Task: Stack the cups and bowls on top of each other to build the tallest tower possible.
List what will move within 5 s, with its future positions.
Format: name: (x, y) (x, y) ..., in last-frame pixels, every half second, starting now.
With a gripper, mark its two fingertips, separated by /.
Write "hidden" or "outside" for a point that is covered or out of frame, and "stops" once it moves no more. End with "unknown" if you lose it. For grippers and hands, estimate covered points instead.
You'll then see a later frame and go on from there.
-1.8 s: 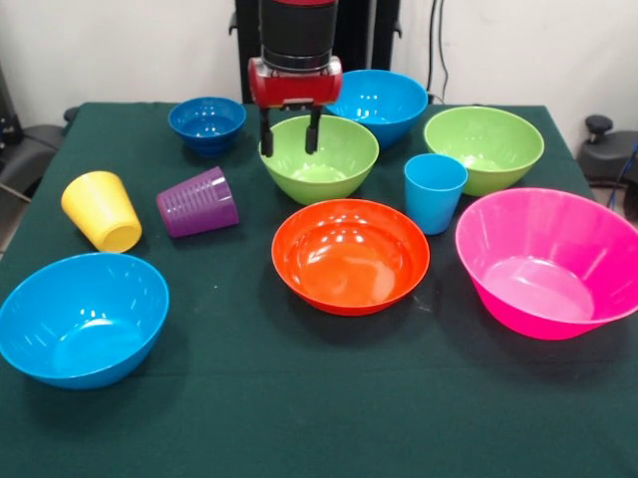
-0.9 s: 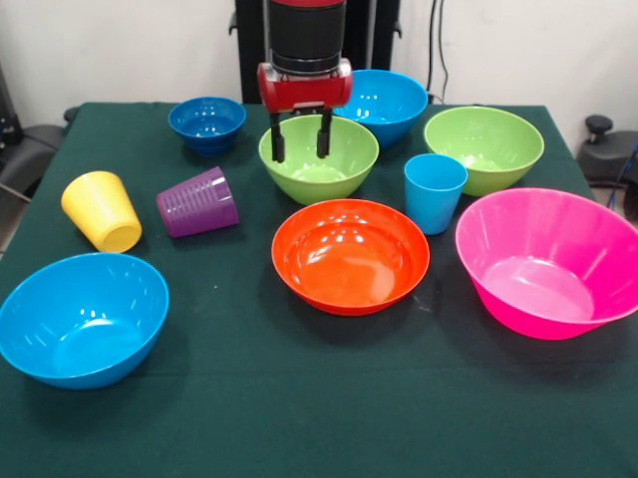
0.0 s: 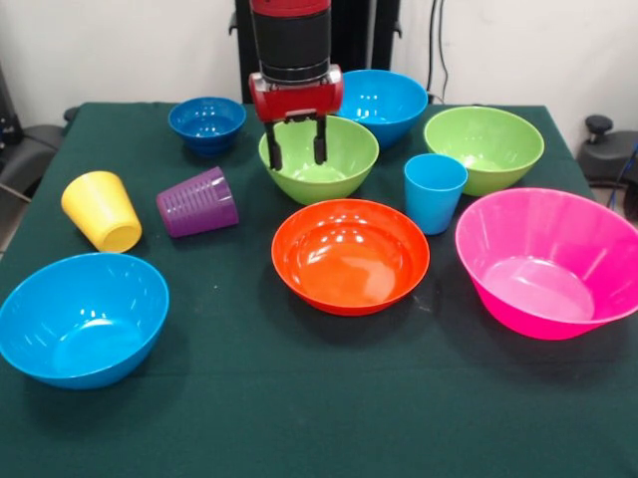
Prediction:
gripper: (320, 164)/(288, 169) (324, 164)/(293, 170) (326, 166)/(295, 172) (325, 154)/(294, 161) (320, 140)/(290, 149) (309, 142)/(280, 154) (314, 146)/(286, 159) (318, 150)/(292, 163) (323, 152)/(298, 166) (318, 153)/(293, 166) (313, 154)/(287, 168)

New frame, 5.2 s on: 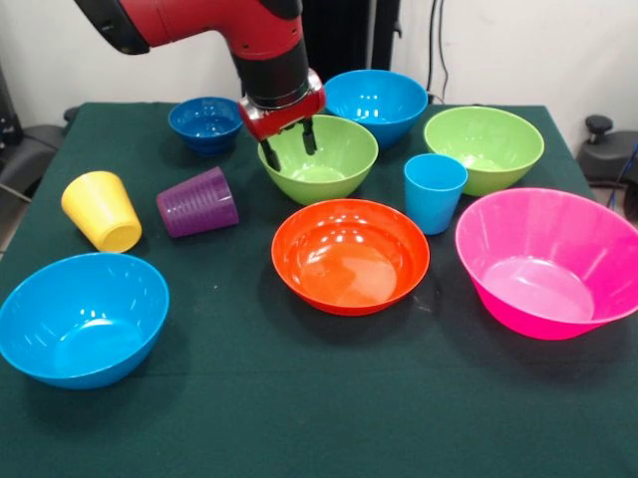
gripper: (312, 155)/(286, 169) (314, 159)/(288, 173) (314, 154)/(287, 168) (303, 143)/(275, 156) (302, 139)/(275, 152) (304, 135)/(276, 149) (304, 136)/(276, 150) (300, 142)/(271, 156) (290, 145)/(260, 158) (288, 149)/(259, 162) (294, 152)/(265, 166)

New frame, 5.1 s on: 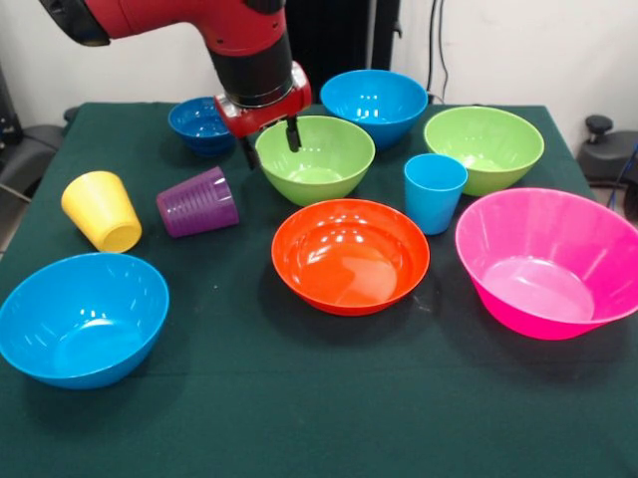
gripper: (295, 152)/(266, 166) (300, 156)/(272, 170) (301, 160)/(273, 174) (299, 163)/(271, 177) (288, 169)/(260, 182) (280, 178)/(251, 191) (280, 186)/(252, 199) (278, 193)/(256, 203) (273, 195)/(269, 197) (273, 195)/(269, 197) (268, 193)/(266, 194)

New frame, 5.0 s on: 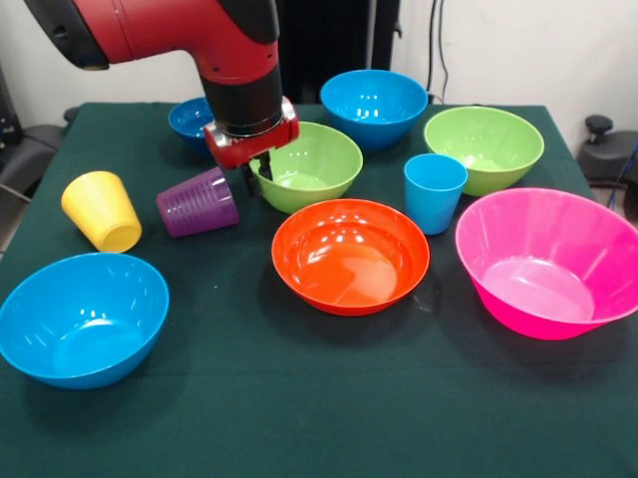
light green bowl: (305, 167) (303, 172) (302, 166) (300, 162) (301, 155) (306, 138) (319, 121) (322, 125) (314, 131) (301, 132) (304, 131)
gripper: (268, 193)/(266, 194) (260, 188)/(260, 188) (256, 178)/(256, 178) (249, 169)/(249, 169) (249, 161)/(249, 161) (252, 144)/(252, 144) (263, 122)/(263, 122) (268, 128)/(268, 128) (262, 133)/(262, 133) (249, 134)/(249, 134) (253, 132)/(253, 132)

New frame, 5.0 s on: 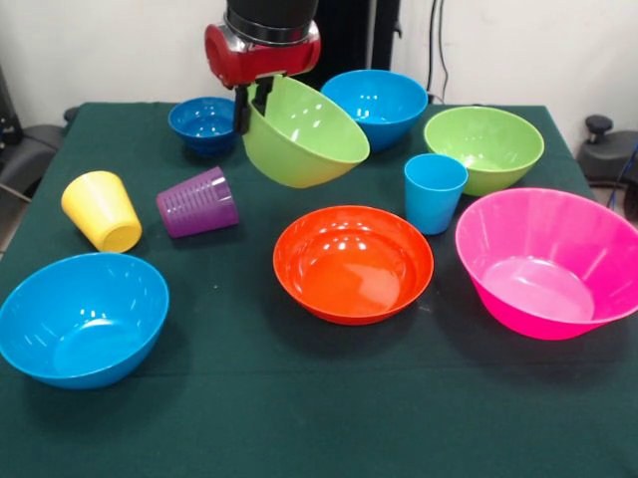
light green bowl: (304, 131) (317, 126) (320, 122) (318, 119) (337, 115) (361, 107) (365, 103) (364, 102) (366, 102) (366, 104) (372, 114)
gripper: (253, 132)/(253, 132) (267, 126)/(267, 126) (274, 120)/(274, 120) (273, 117)/(273, 117) (291, 113)/(291, 113) (316, 103)/(316, 103) (324, 98)/(324, 98) (323, 96)/(323, 96) (326, 94)/(326, 94) (325, 94)/(325, 94) (335, 108)/(335, 108)

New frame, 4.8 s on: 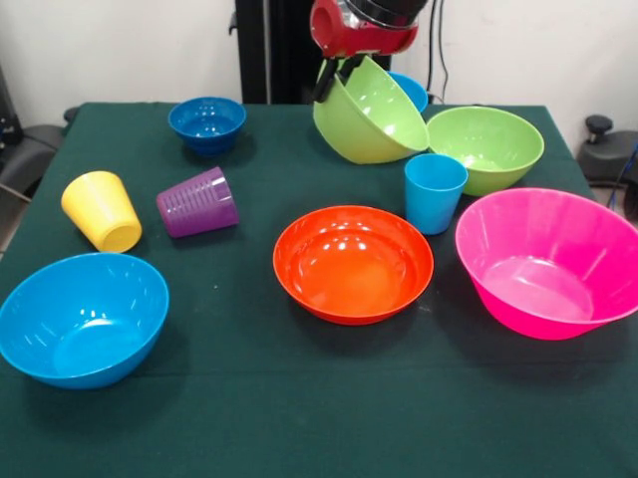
light green bowl: (369, 110) (376, 119) (383, 122) (386, 121) (397, 122) (401, 122) (397, 120) (403, 116) (419, 115) (427, 112) (431, 110)
gripper: (331, 102)/(331, 102) (338, 113)/(338, 113) (346, 116)/(346, 116) (348, 114)/(348, 114) (358, 115)/(358, 115) (365, 114)/(365, 114) (357, 111)/(357, 111) (363, 107)/(363, 107) (381, 105)/(381, 105) (390, 102)/(390, 102) (389, 96)/(389, 96)

